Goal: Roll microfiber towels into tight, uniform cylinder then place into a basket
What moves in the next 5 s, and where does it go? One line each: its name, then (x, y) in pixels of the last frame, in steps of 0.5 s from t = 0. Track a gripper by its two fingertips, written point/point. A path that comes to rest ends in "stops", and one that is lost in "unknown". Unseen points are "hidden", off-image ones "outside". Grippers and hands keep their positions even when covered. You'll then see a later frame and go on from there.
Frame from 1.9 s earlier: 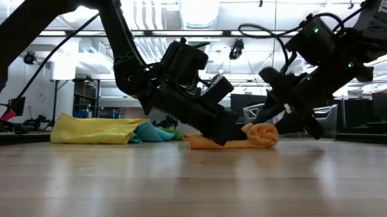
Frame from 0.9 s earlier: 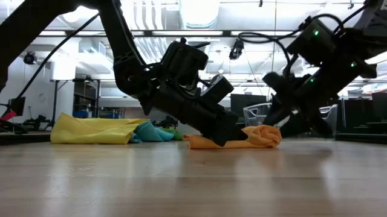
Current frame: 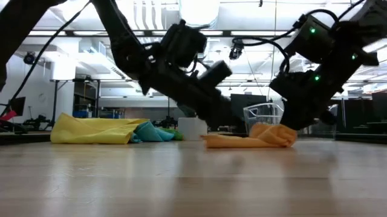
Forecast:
orange microfiber towel: (259, 137) (279, 133) (284, 133) (284, 132) (284, 130) (286, 133) (285, 134) (280, 134) (276, 134) (271, 133) (269, 133)
robot's left gripper: (244, 125)/(244, 125) (256, 141)/(256, 141) (261, 112)/(261, 112) (246, 140)/(246, 140) (257, 156)/(257, 156) (253, 145)/(253, 145) (280, 114)/(280, 114) (288, 122)/(288, 122) (281, 131)/(281, 131) (279, 143)/(279, 143) (269, 136)/(269, 136)
robot's right gripper: (279, 135)/(279, 135) (294, 120)/(294, 120) (296, 120)/(296, 120) (296, 120)/(296, 120) (292, 117)/(292, 117) (293, 122)/(293, 122) (290, 122)/(290, 122) (288, 122)/(288, 122) (279, 115)/(279, 115) (272, 125)/(272, 125) (270, 126)/(270, 126)

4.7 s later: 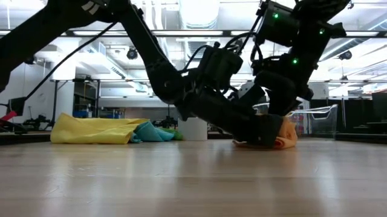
orange microfiber towel: (270, 133) (268, 133) (264, 134) (259, 137) (258, 137) (260, 135) (261, 135) (263, 136) stops
robot's left gripper: (275, 141)/(275, 141) (265, 130)/(265, 130) (241, 124)/(241, 124) (233, 105)/(233, 105) (255, 127)/(255, 127) (251, 135)/(251, 135) (250, 136)/(250, 136) (252, 132)/(252, 132) (249, 88)/(249, 88) (262, 118)/(262, 118) (268, 129)/(268, 129)
robot's right gripper: (270, 126)/(270, 126) (269, 126)/(269, 126) (268, 127)/(268, 127) (259, 136)/(259, 136) (258, 133)/(258, 133) (256, 125)/(257, 126) (260, 101)/(265, 103) (266, 122)/(268, 123) (272, 129)/(273, 129) (269, 128)/(270, 128) (267, 110)/(268, 111)

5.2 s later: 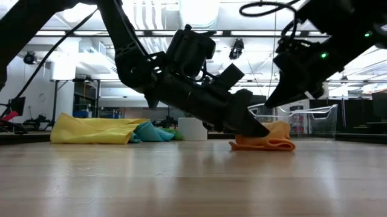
orange microfiber towel: (264, 137) (264, 137) (264, 136) (264, 135) (266, 135) (266, 135) (266, 136) (264, 134) (262, 133) (260, 132) (258, 132)
robot's left gripper: (268, 133)/(268, 133) (264, 146)/(264, 146) (249, 151)/(249, 151) (251, 144)/(251, 144) (254, 142)/(254, 142) (255, 141)/(255, 141) (254, 142)/(254, 142) (257, 145)/(257, 145) (255, 145)/(255, 145) (253, 144)/(253, 144) (251, 146)/(251, 146)
robot's right gripper: (266, 106)/(267, 107) (269, 129)/(270, 129) (284, 135)/(284, 135) (292, 124)/(292, 124) (279, 123)/(283, 125) (265, 118)/(276, 129) (255, 120)/(266, 134) (251, 123)/(262, 137) (248, 110)/(257, 125) (245, 115)/(254, 129) (241, 106)/(247, 120)

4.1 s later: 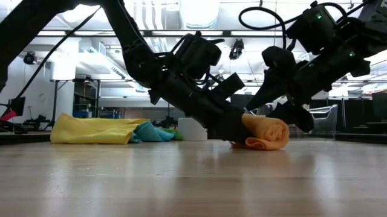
orange microfiber towel: (262, 133) (260, 132) (257, 132) (255, 131) (255, 132) (255, 133) (255, 134) (255, 130) (257, 126) (261, 130) (261, 130)
robot's left gripper: (255, 144)/(255, 144) (252, 145)/(252, 145) (251, 146)/(251, 146) (249, 141)/(249, 141) (227, 123)/(227, 123) (241, 93)/(241, 93) (258, 115)/(258, 115) (242, 131)/(242, 131) (242, 132)/(242, 132) (243, 130)/(243, 130) (243, 128)/(243, 128)
robot's right gripper: (248, 110)/(257, 126) (242, 110)/(250, 124) (242, 109)/(248, 122) (247, 127)/(247, 127) (248, 129)/(248, 129) (245, 129)/(245, 129) (246, 130)/(246, 130) (245, 129)/(246, 129) (252, 101)/(255, 104) (247, 105)/(253, 112) (251, 99)/(256, 103)

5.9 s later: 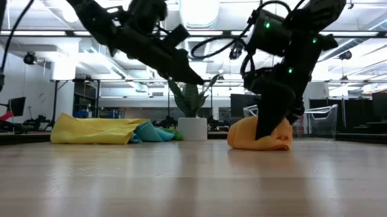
orange microfiber towel: (261, 133) (266, 131) (272, 86) (285, 81) (301, 113) (296, 125) (302, 127) (306, 123) (308, 123) (309, 127) (309, 127)
robot's left gripper: (205, 83)/(205, 83) (196, 74)/(196, 74) stops
robot's right gripper: (259, 143)/(270, 143) (266, 143)/(271, 143) (263, 76)/(264, 77) (288, 86)/(290, 86) (301, 114)/(302, 114) (297, 127)/(298, 126) (301, 131)/(306, 130) (303, 126)/(314, 121) (298, 126)/(312, 122) (299, 131)/(312, 126) (299, 131)/(313, 127)

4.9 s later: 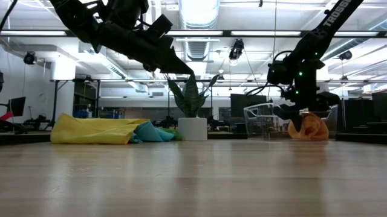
robot's left gripper: (193, 72)/(193, 72) (193, 72)/(193, 72) (193, 73)/(193, 73) (193, 72)/(193, 72) (193, 72)/(193, 72) (193, 73)/(193, 73) (193, 73)/(193, 73) (188, 76)/(188, 76) (167, 75)/(167, 75) (154, 96)/(158, 101) (145, 119)/(150, 122)
robot's right gripper: (299, 131)/(313, 127) (296, 131)/(317, 124) (292, 113)/(314, 109) (274, 100)/(295, 99) (285, 117)/(287, 116) (295, 122)/(295, 122) (307, 125)/(307, 124) (287, 94)/(287, 94) (275, 41)/(275, 41) (265, 36)/(265, 36) (244, 45)/(244, 45)

